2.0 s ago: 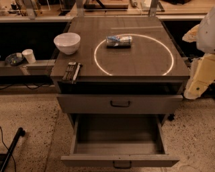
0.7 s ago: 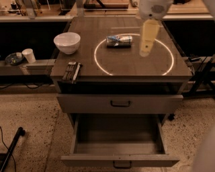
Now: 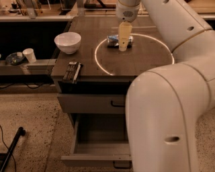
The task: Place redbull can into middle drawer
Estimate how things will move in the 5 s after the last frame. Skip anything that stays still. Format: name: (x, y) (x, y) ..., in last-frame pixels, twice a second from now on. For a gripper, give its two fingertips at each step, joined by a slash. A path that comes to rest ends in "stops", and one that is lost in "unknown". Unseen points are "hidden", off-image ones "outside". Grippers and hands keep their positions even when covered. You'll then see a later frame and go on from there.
blue and silver Red Bull can: (119, 41) (119, 41) (119, 41) (117, 44) (115, 46) (119, 42) (126, 37) (139, 32) (139, 43) (139, 53) (139, 72)
robot gripper with yellow fingers: (123, 50)/(121, 20) (122, 54)/(121, 27) (120, 56)/(120, 31) (119, 54)/(119, 36) (118, 52)/(118, 41) (123, 49)/(122, 37) (131, 44)/(129, 30) (144, 42)/(141, 25) (144, 53)/(141, 35) (144, 64)/(140, 45) (143, 81)/(139, 63)

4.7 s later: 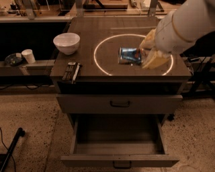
blue and silver Red Bull can: (139, 57) (139, 79) (136, 95) (134, 112) (135, 124) (133, 125) (127, 128) (123, 132) (122, 134) (122, 138) (122, 139)
robot gripper with yellow fingers: (144, 67)/(140, 48) (143, 88)/(139, 70) (140, 103)/(137, 87) (138, 119)/(135, 104) (140, 131)/(136, 117) (138, 132)/(134, 117) (132, 134)/(129, 121) (127, 138)/(124, 125) (126, 140)/(123, 128) (125, 144)/(124, 132) (125, 146)/(124, 134)

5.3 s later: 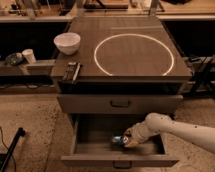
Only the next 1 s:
robot gripper with yellow fingers: (126, 146)/(124, 134) (128, 149)/(125, 128) (130, 153)/(126, 122)

